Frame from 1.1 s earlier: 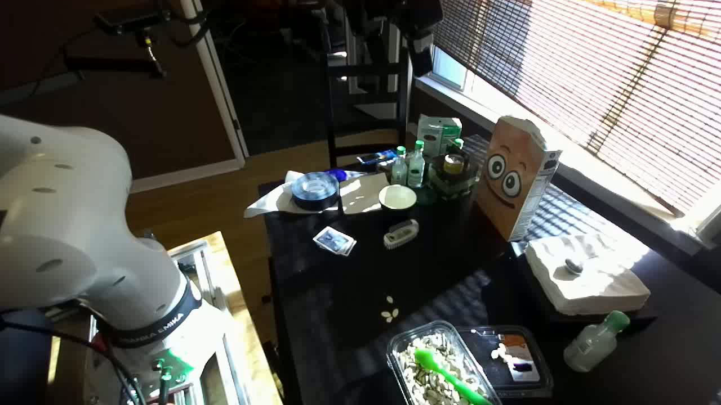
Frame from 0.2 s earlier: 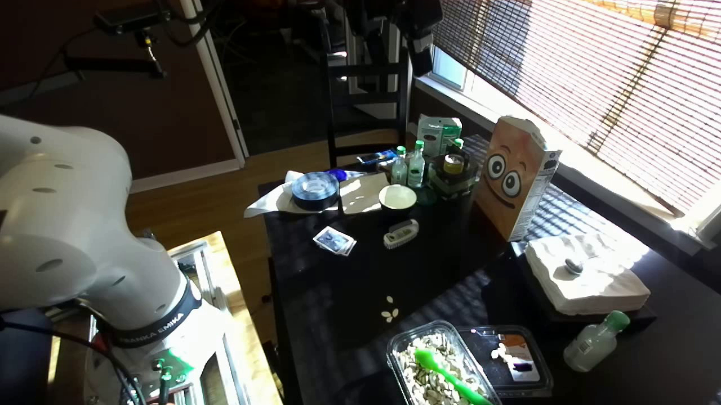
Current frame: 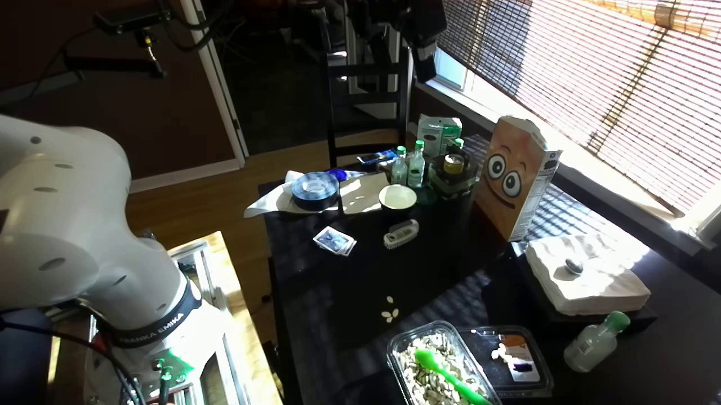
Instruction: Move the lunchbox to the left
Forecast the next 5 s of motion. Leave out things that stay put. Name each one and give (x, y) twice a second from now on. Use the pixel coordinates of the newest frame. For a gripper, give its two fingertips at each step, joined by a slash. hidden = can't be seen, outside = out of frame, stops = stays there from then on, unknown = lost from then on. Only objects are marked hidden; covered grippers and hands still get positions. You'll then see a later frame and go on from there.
gripper: (431, 78)/(392, 71) (453, 177)/(419, 147) (451, 273)/(422, 240) (443, 297)/(416, 262) (420, 303)/(403, 266) (410, 327)/(393, 289) (416, 336)/(396, 297) (426, 334)/(407, 299) (420, 330)/(413, 315) (424, 328)/(423, 326) (426, 340)/(417, 322)

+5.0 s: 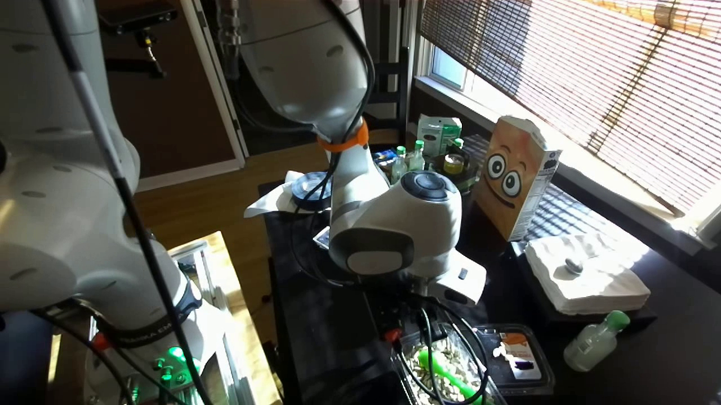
clear plastic lunchbox of seeds: (447, 375) (446, 373) (449, 372) (461, 354) (446, 328) (442, 310) (439, 265) (446, 252) (462, 257) (467, 264) (467, 264)
clear plastic lid with label: (507, 359) (507, 359) (509, 358) (519, 353) (517, 352) (514, 349) (506, 343) stops
green plastic spoon: (449, 378) (444, 374) (449, 373) (464, 353) (446, 325) (441, 307) (438, 263) (447, 252) (462, 258) (466, 264) (466, 264)
gripper: (426, 340)/(417, 322) (424, 337)/(421, 332) (430, 333)/(429, 332) (445, 307)/(445, 306) (428, 288)/(428, 287) (418, 274)/(417, 273) (421, 229)/(420, 229) (429, 225)/(428, 224) (447, 229)/(446, 229) (458, 223)/(450, 215) (462, 224)/(449, 208)

